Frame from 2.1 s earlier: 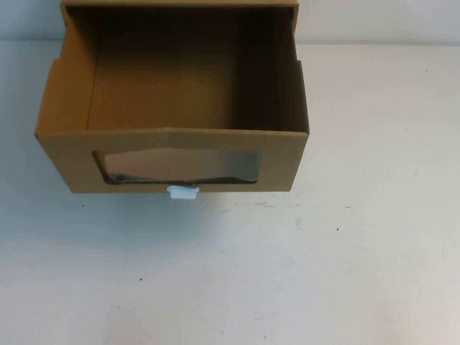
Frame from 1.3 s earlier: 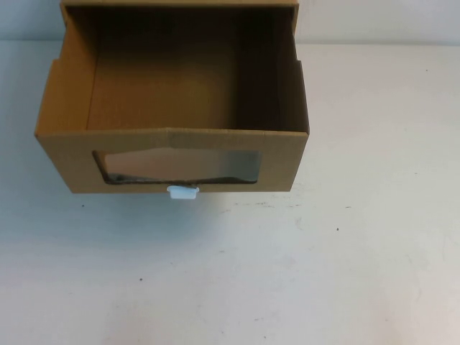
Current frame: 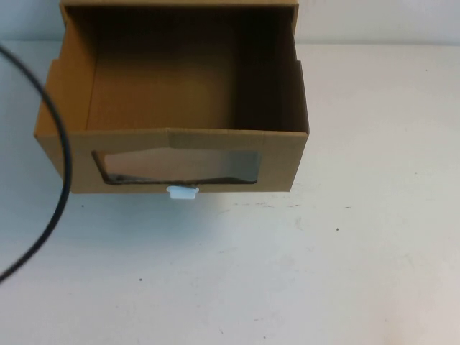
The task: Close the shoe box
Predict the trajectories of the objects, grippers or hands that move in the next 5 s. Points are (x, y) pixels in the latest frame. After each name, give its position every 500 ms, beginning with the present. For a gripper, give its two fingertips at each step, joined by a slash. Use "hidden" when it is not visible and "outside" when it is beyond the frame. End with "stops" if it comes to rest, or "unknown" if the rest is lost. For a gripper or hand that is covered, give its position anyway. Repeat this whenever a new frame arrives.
brown cardboard shoe box drawer: (174, 101) (174, 101) (174, 101) (174, 101) (174, 101) (175, 100) (177, 95) (180, 79) (181, 64) (180, 52) (178, 47)
right gripper: outside outside outside outside (376, 236)/(404, 260) (210, 175)/(217, 205) (172, 132)/(166, 154) (171, 81)/(163, 91) (176, 45)/(170, 53) (179, 31)/(175, 39) (213, 11)/(214, 23)

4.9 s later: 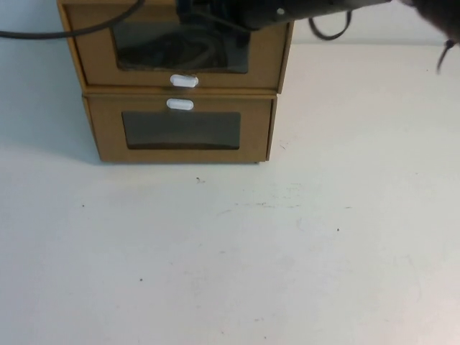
right gripper: (180, 4)/(180, 14) (279, 25)/(282, 41) outside (440, 321)/(454, 306) (433, 333)/(446, 320) outside outside outside outside outside outside

